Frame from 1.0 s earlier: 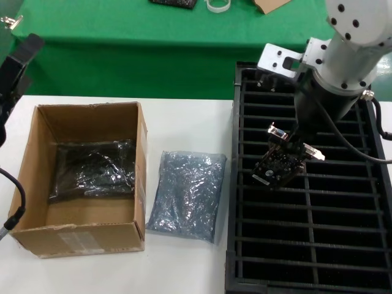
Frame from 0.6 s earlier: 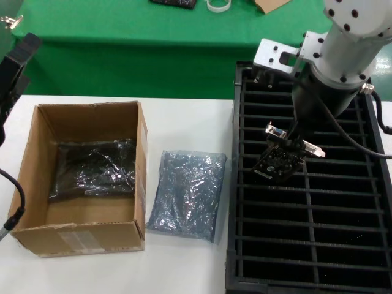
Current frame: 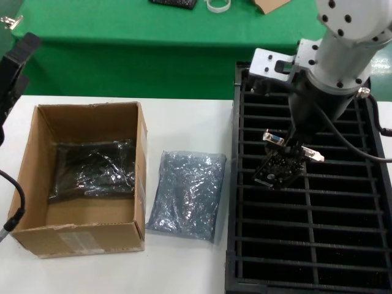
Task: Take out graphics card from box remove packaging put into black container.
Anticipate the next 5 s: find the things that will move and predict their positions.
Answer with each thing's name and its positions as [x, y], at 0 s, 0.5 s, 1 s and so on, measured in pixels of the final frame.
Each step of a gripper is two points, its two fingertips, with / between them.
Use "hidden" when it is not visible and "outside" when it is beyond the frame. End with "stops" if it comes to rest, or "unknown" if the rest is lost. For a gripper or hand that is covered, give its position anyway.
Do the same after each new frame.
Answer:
graphics card: [282, 162] [287, 157] [291, 156] [292, 163] [290, 167] [285, 169] [275, 173] [265, 177] stops
robot's left gripper: [19, 75]/[28, 37] [20, 75]/[30, 36] [21, 76]/[32, 37] [13, 72]/[23, 33] [8, 70]/[21, 32] [6, 72]/[22, 36] [7, 74]/[23, 39] [11, 72]/[27, 38] [17, 66]/[42, 35] [28, 89]/[64, 66] [39, 117]/[86, 102]
robot's right gripper: [289, 159]/[290, 151] [292, 151]/[293, 144] [297, 153]/[299, 145] [296, 162]/[297, 154] [293, 166]/[294, 159] [286, 166]/[287, 159] [281, 170]/[283, 159] [287, 134]/[295, 106] [297, 67]/[329, 13] [247, 107]/[279, 47] [207, 133]/[243, 77]

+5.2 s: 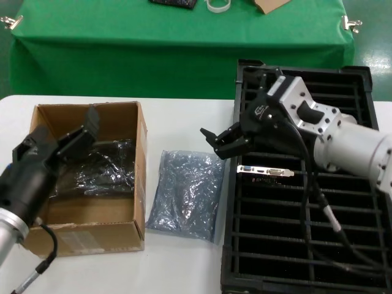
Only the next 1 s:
robot's left gripper: [42, 128]/[92, 115] [47, 150]/[104, 144] [49, 165]/[110, 163]
robot's right gripper: [201, 136]/[242, 82] [220, 138]/[273, 97] [258, 145]/[317, 117]

